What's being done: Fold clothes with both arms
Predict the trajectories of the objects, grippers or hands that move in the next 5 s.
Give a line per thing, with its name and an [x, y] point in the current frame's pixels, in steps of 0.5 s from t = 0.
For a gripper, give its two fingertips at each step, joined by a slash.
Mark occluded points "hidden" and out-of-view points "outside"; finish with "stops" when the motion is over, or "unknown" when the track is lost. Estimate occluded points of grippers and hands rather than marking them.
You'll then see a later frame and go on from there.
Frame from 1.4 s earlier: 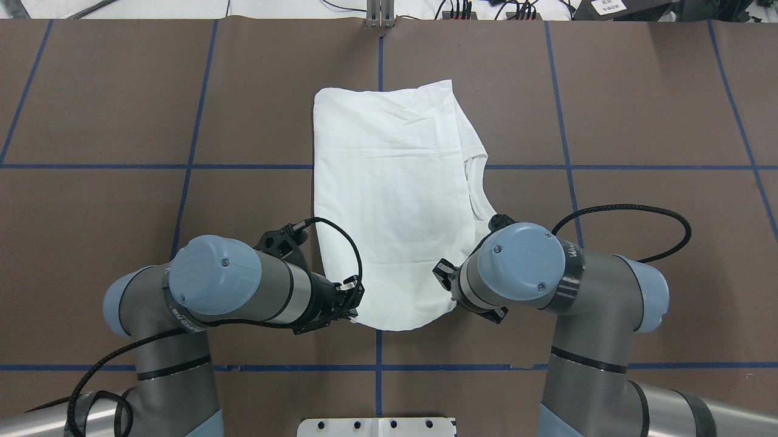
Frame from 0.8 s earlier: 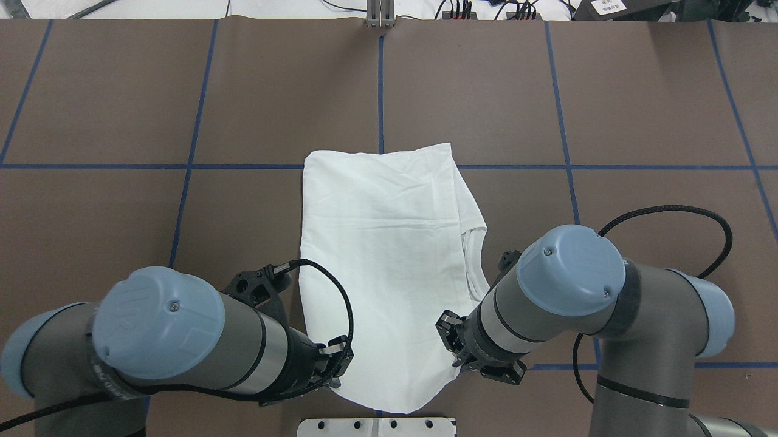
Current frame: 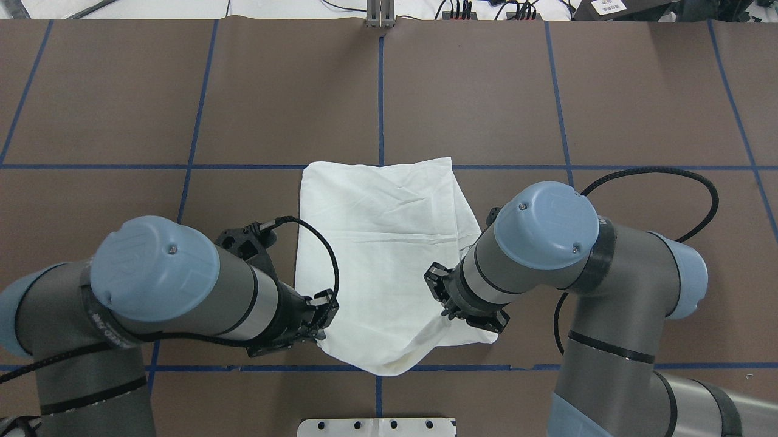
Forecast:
white shirt: [389, 262] [388, 244] [387, 236] [383, 230] stops
robot's left gripper: [319, 333]/[320, 333] [302, 255]/[304, 254] [307, 213]/[309, 212] [301, 186]/[302, 185] [309, 181]/[310, 180] [310, 179]/[311, 179] [309, 180]/[311, 179] [280, 169]/[308, 149] [238, 145]/[279, 121] [131, 95]/[179, 87] outside/[36, 78]
robot's right gripper: [447, 313]/[449, 314] [446, 252]/[448, 254] [441, 212]/[443, 214] [434, 195]/[436, 196] [438, 186]/[440, 188] [426, 180]/[428, 182] [426, 176]/[432, 181] [418, 156]/[449, 186] [423, 141]/[460, 170] [528, 95]/[573, 110] [674, 97]/[724, 95]

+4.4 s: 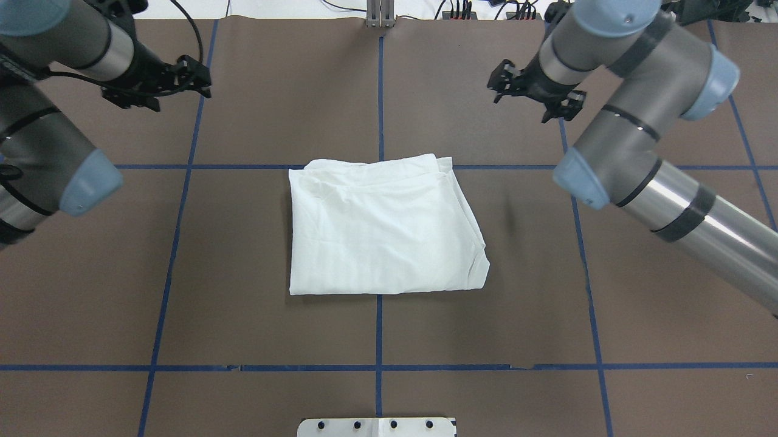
robot's left gripper: [161, 107]/[208, 95] [11, 71]/[64, 74] outside outside outside outside outside outside stops
robot's right gripper: [497, 102]/[540, 120] [642, 95]/[691, 95] [773, 115]/outside outside outside outside outside outside outside stops

